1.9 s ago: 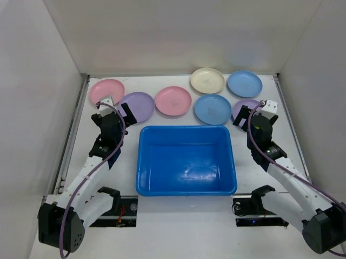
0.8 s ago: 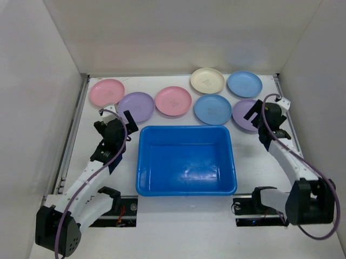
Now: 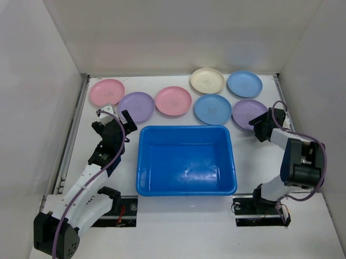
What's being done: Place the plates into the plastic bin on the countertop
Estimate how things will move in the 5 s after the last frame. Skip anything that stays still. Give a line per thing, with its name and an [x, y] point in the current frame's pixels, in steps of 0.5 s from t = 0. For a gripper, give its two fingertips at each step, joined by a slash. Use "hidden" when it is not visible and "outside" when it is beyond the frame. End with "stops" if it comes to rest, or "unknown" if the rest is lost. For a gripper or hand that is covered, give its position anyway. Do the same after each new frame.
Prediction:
purple plate: [250, 114] [248, 113] [255, 106] [214, 116] [194, 146] [189, 162] stops
robot's left gripper: [109, 124]/[129, 117] [109, 124]/[129, 117] [109, 124]/[129, 117] [110, 125]/[129, 118] [110, 125]/[129, 118] [110, 125]/[130, 118] [110, 125]/[129, 118] [97, 130]/[110, 116] [101, 119]/[104, 108] [99, 108]/[100, 99] [98, 104]/[98, 103]
robot's right gripper: [250, 124]/[256, 134] [253, 128]/[253, 130] [258, 128]/[258, 128] [231, 118]/[231, 118] [214, 151]/[214, 151] [209, 160]/[210, 160] [200, 155]/[211, 152] [203, 140]/[215, 137] [209, 142]/[220, 138] [209, 140]/[222, 137] [210, 137]/[222, 135]

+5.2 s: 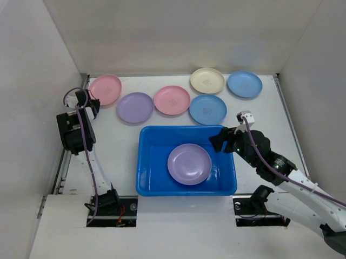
pink plate: [105, 90] [129, 84] [182, 127] [192, 159] [189, 164] stops
blue plate: [244, 84] [244, 84] [244, 84] [244, 84] [244, 84] [244, 84] [244, 84] [244, 84] [244, 83] [244, 81] [231, 87]
robot's left gripper: [98, 104]/[98, 104] [118, 69]/[119, 68] [163, 127]/[164, 127] [171, 152]/[172, 152] [170, 152]/[173, 153] [162, 144]/[180, 148] [115, 115]/[133, 107] [111, 122]/[128, 113] stops
robot's right gripper: [210, 137]/[222, 135] [216, 134]/[228, 132] [232, 127]/[244, 129] [234, 126]/[246, 128] [234, 125]/[246, 128] [238, 114]/[249, 120] [248, 93]/[254, 101] [245, 93]/[248, 102] [245, 93]/[246, 98] [246, 99]/[246, 99] [243, 89]/[243, 89]

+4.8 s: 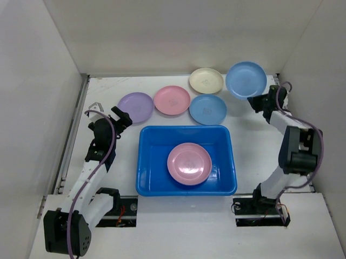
blue plate: [246, 80] [197, 101] [194, 148] [193, 158] [190, 162] stops
purple plate: [135, 107] [135, 107] [135, 107] [135, 107] [135, 107] [135, 107] [135, 107] [135, 106] [135, 101] [123, 89] [174, 119]
robot's left gripper: [110, 123]/[126, 113] [111, 123]/[127, 113] [111, 123]/[127, 113] [111, 123]/[127, 113] [111, 123]/[127, 113] [112, 123]/[127, 113] [113, 129]/[124, 116] [120, 118]/[127, 107] [124, 112]/[124, 111] [108, 101]/[109, 100] [153, 118]/[154, 118]
robot's right gripper: [248, 99]/[248, 99] [214, 111]/[214, 111] [215, 149]/[215, 149] [214, 157]/[214, 157] [208, 160]/[212, 159] [200, 160]/[211, 157] [203, 149]/[215, 146] [210, 150]/[222, 146] [211, 150]/[223, 147] [215, 149]/[227, 147] [224, 143]/[235, 143]

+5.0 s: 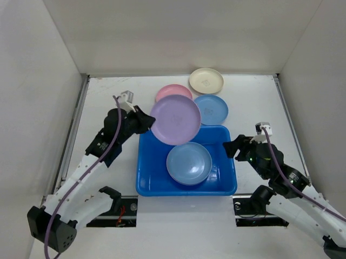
purple plate: [176, 120] [189, 155] [191, 163] stops
cream plate: [207, 81] [207, 81] [207, 81] [207, 81] [207, 81] [207, 81] [207, 81] [207, 79] [208, 82] [213, 69] [196, 113]
robot's left gripper: [153, 118]/[154, 118] [175, 151]/[175, 151] [172, 151]/[175, 152] [164, 144]/[178, 148] [134, 121]/[153, 118] [117, 128]/[133, 118] stops
robot's right gripper: [224, 143]/[235, 143] [224, 141]/[236, 142] [223, 141]/[235, 142] [223, 132]/[235, 134] [225, 95]/[233, 100] [217, 90]/[223, 96] [215, 88]/[219, 94] [217, 92]/[217, 92] [217, 95]/[217, 95] [223, 84]/[223, 84] [208, 119]/[208, 119]

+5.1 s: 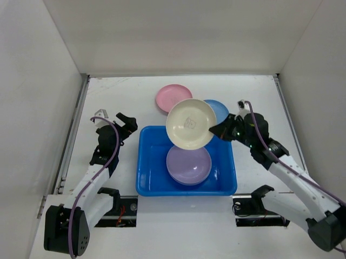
cream plate: [191, 124] [191, 153] [190, 160] stops
pink plate: [174, 99] [174, 99] [174, 99] [174, 99] [174, 99] [174, 99] [174, 99] [171, 99] [163, 91] [172, 109] [185, 155]
robot's left gripper: [119, 127]/[134, 118] [119, 127]/[134, 118] [119, 128]/[134, 118] [121, 128]/[135, 119] [131, 113]/[144, 104] [146, 99]/[156, 92] [153, 100]/[161, 96] [161, 101]/[162, 101] [137, 86]/[138, 86] [151, 103]/[152, 103] [172, 147]/[173, 147]
robot's right gripper: [210, 128]/[210, 128] [213, 159]/[213, 159] [210, 162]/[211, 161] [199, 160]/[212, 158] [204, 149]/[219, 145] [214, 138]/[229, 136] [214, 135]/[229, 133] [213, 136]/[228, 133] [214, 134]/[228, 133] [217, 135]/[231, 134] [229, 128]/[243, 130]

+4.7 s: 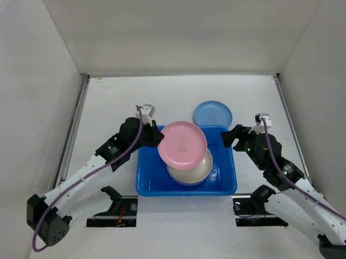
pink plate: [182, 145] [187, 163] [190, 161] stops
blue plate: [213, 115] [213, 115] [213, 115] [213, 115] [212, 115] [212, 115] [212, 115] [209, 117] [226, 110] [223, 110] [206, 136]
robot's left gripper: [162, 134]/[164, 135] [169, 151]/[171, 152] [164, 142]/[182, 150] [150, 135]/[169, 142] [140, 137]/[159, 142] [135, 135]/[155, 139] [132, 135]/[153, 138] [128, 134]/[149, 137] [126, 134]/[147, 137] [126, 137]/[147, 139] [124, 135]/[145, 134]
robot's right gripper: [222, 132]/[236, 133] [231, 126]/[245, 129] [233, 123]/[245, 128] [229, 123]/[237, 128] [226, 118]/[232, 121] [227, 122]/[233, 126] [226, 122]/[230, 124] [227, 124]/[227, 124] [243, 123]/[243, 123] [250, 108]/[250, 108] [224, 147]/[224, 147]

